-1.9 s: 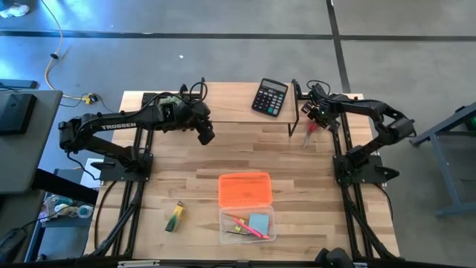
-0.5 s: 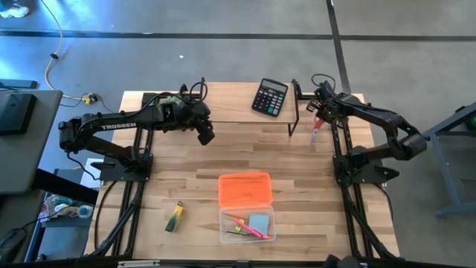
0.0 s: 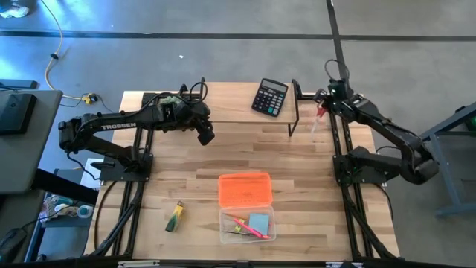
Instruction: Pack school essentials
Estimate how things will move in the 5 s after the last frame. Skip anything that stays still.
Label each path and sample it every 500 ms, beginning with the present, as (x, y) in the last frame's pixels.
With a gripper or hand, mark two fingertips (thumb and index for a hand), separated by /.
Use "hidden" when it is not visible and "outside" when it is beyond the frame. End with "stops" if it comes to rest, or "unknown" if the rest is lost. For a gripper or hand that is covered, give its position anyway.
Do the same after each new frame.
red-handled scissors: (320, 114) (318, 100) (316, 90) (302, 98) (280, 127) (263, 150) (252, 189) (244, 221) stops
robot's left gripper: (210, 118)/(212, 121) (210, 118)/(212, 121) (210, 118)/(212, 121) (211, 123)/(213, 126) (208, 136)/(210, 139) (206, 151)/(207, 154) (203, 157)/(204, 160) stops
robot's right gripper: (325, 104)/(326, 104) (327, 87)/(328, 87) (324, 78)/(325, 79) (306, 83)/(306, 83) (279, 117)/(279, 116) (260, 139)/(260, 139) (242, 187)/(242, 186) (233, 216)/(233, 215) (233, 217)/(233, 216) (232, 218)/(233, 217) (232, 222)/(234, 216)

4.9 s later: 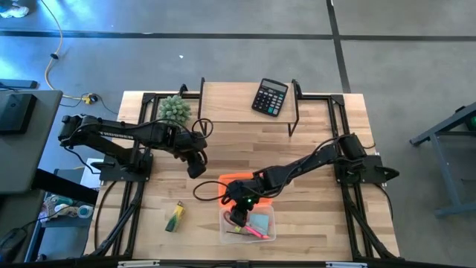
yellow and green crayon box: (175, 217) (175, 217) (175, 217) (175, 217) (175, 217) (175, 217) (175, 217) (175, 217) (175, 217) (186, 220) (210, 220)
robot's left gripper: (201, 158)/(203, 162) (201, 158)/(202, 162) (197, 158)/(199, 162) (179, 158)/(183, 166) (171, 178)/(178, 186) (169, 201)/(178, 208) (171, 207)/(180, 213) (172, 211)/(181, 217) (174, 217)/(180, 220) (178, 220)/(181, 222) (209, 221)/(211, 223)
robot's right gripper: (231, 220)/(234, 214) (231, 219)/(234, 212) (231, 214)/(234, 208) (241, 187)/(244, 180) (264, 164)/(269, 157) (270, 160)/(274, 153) (268, 151)/(273, 144) (268, 148)/(273, 141) (269, 148)/(273, 141) (269, 150)/(273, 143) (272, 165)/(274, 158)

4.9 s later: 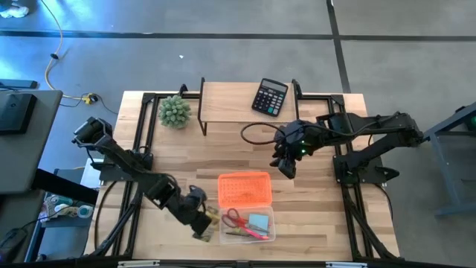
yellow and green crayon box: (206, 224) (226, 206) (247, 188) (252, 184) (253, 184) (255, 180) (255, 176) (256, 173) (256, 171) stops
human hand: outside outside outside (71, 216)/(80, 220) (77, 209)/(86, 211) outside outside outside outside outside outside
robot's left gripper: (203, 223)/(205, 225) (235, 206)/(236, 207) (243, 188)/(244, 190) (247, 186)/(247, 189) (247, 187)/(247, 190) (249, 183)/(249, 186) (249, 177)/(249, 180) (250, 175)/(250, 178) (250, 172)/(250, 175) stops
robot's right gripper: (271, 164)/(273, 157) (276, 165)/(278, 158) (268, 171)/(268, 164) (262, 166)/(260, 161) (260, 152)/(256, 148) (260, 150)/(256, 144) (280, 151)/(274, 142) (272, 166)/(269, 154) (268, 167)/(265, 156) (262, 171)/(260, 161) (262, 169)/(261, 162)

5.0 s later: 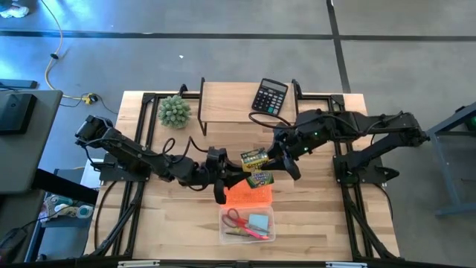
yellow and green crayon box: (257, 168) (258, 168) (262, 168) (267, 173) (266, 195) (263, 212) (258, 219) (255, 223) (257, 227) (257, 227) (260, 222)
robot's left gripper: (252, 169)/(252, 172) (251, 167)/(252, 173) (250, 168)/(250, 177) (232, 163)/(234, 172) (220, 176)/(222, 183) (212, 175)/(215, 182) (203, 176)/(206, 183) stops
robot's right gripper: (262, 169)/(261, 162) (262, 169)/(261, 163) (265, 168)/(264, 163) (270, 168)/(270, 163) (267, 200)/(267, 195) (261, 212)/(260, 207) (259, 220)/(258, 215) (257, 223)/(255, 219) (258, 227)/(255, 223) stops

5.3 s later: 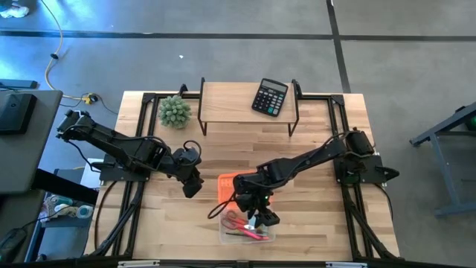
yellow and green crayon box: (260, 221) (263, 220) (266, 218) (266, 218) (266, 218) (266, 218) (265, 218) (264, 218) (264, 218) (265, 219) (267, 216)
robot's left gripper: (200, 174)/(203, 182) (200, 175)/(203, 182) (203, 183)/(205, 191) (228, 202)/(228, 211) (244, 212)/(244, 220) (251, 214)/(251, 223) (250, 210)/(250, 218) (248, 211)/(248, 219) (248, 212)/(248, 220) (248, 213)/(247, 221) (240, 210)/(240, 219)
robot's right gripper: (256, 228)/(251, 220) (255, 217)/(251, 208) (263, 196)/(263, 185) (284, 187)/(287, 177) (288, 201)/(294, 193) (287, 212)/(294, 206) (281, 215)/(287, 209) (275, 216)/(282, 211) (275, 216)/(279, 213) (277, 215)/(277, 215) (272, 217)/(272, 217)

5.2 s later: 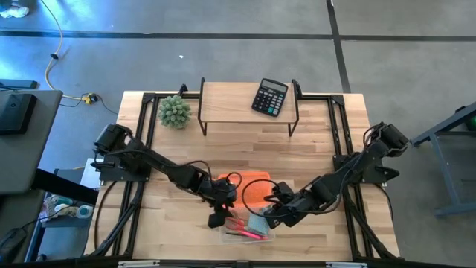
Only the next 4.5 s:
red-handled scissors: (241, 224) (241, 224) (241, 224) (248, 222) (255, 220) stops
yellow and green crayon box: (269, 214) (270, 212) (271, 211) (276, 209) (284, 205) (291, 203) (286, 216) (283, 218) (277, 218) (271, 218)
clear case with orange lid: (246, 208) (246, 208) (246, 208) (252, 207) (258, 205) stops
blue sticky note pad: (258, 223) (258, 222) (258, 222) (265, 221) (272, 219) stops
pink pen: (248, 233) (248, 233) (248, 233) (254, 232) (260, 230) stops
thin dark pen: (239, 234) (239, 234) (239, 234) (247, 233) (255, 232) stops
robot's left gripper: (233, 209)/(232, 217) (211, 215)/(209, 224) (215, 221)/(215, 229) (222, 222)/(222, 229) (234, 216)/(235, 222) (229, 217)/(230, 223) (220, 204)/(220, 211) (217, 196)/(217, 203) stops
robot's right gripper: (270, 215)/(270, 215) (266, 211)/(266, 211) (267, 214)/(267, 214) (270, 213)/(270, 213) (286, 204)/(286, 204) (291, 201)/(291, 201) (293, 206)/(293, 206) (289, 212)/(289, 212) (286, 214)/(286, 214) (273, 214)/(273, 214)

